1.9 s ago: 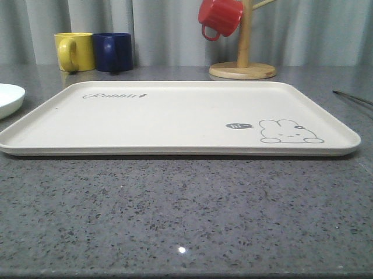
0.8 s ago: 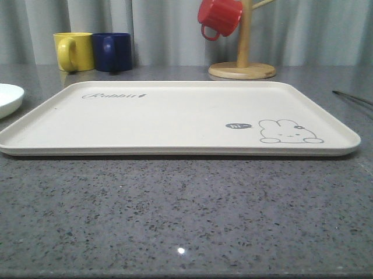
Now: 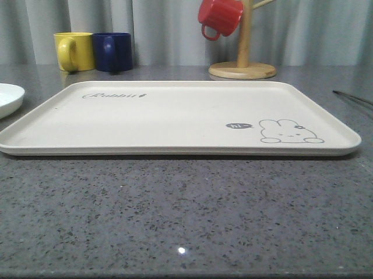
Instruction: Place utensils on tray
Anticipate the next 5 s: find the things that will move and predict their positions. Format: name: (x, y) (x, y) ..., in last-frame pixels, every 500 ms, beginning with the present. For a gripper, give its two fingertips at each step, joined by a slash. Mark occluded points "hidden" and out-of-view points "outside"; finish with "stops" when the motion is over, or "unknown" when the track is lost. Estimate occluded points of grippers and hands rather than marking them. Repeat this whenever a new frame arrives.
white plate: (10, 100) (10, 100) (10, 100) (10, 100) (14, 66) (52, 37) (84, 68) (103, 99) (107, 106) (110, 111) (110, 111)
robot's left gripper: outside outside outside outside outside outside (8, 21)/(10, 21) (21, 52)/(28, 49) outside outside outside

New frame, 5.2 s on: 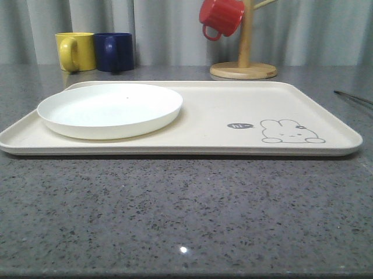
metal fork: (355, 98) (355, 98) (355, 98) (355, 98) (355, 98) (324, 100) (285, 102) (246, 104) (228, 109) (215, 113) (213, 115)
robot's right gripper: outside outside outside outside (367, 91)/outside (372, 104)/outside (340, 73)/(344, 73) (231, 77)/(235, 77) (208, 102)/(212, 103) (196, 96)/(220, 102) (262, 43)/(289, 41)

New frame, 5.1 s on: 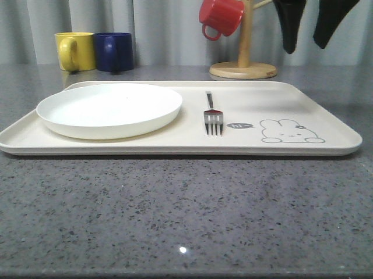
pair of metal chopsticks: hidden hidden hidden hidden hidden hidden (267, 84) (250, 112) stops
robot's right gripper: (278, 40)/(306, 38) outside outside outside outside (359, 58)/(369, 60) (257, 76)/(266, 79) (238, 104)/(247, 107) (231, 85)/(256, 95) (368, 32)/outside outside

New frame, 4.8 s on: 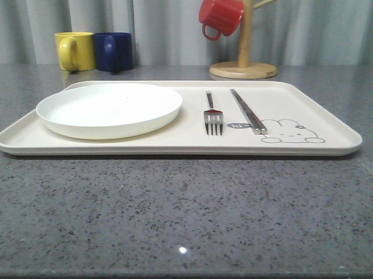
metal spoon: hidden hidden hidden hidden (350, 63) (298, 109) (294, 111) (289, 111) stops
robot's right gripper: outside outside outside outside (328, 51)/(331, 52) (277, 94)/(281, 94) (270, 96)/(285, 100) (279, 56)/(293, 59) (368, 26)/(368, 26) outside outside

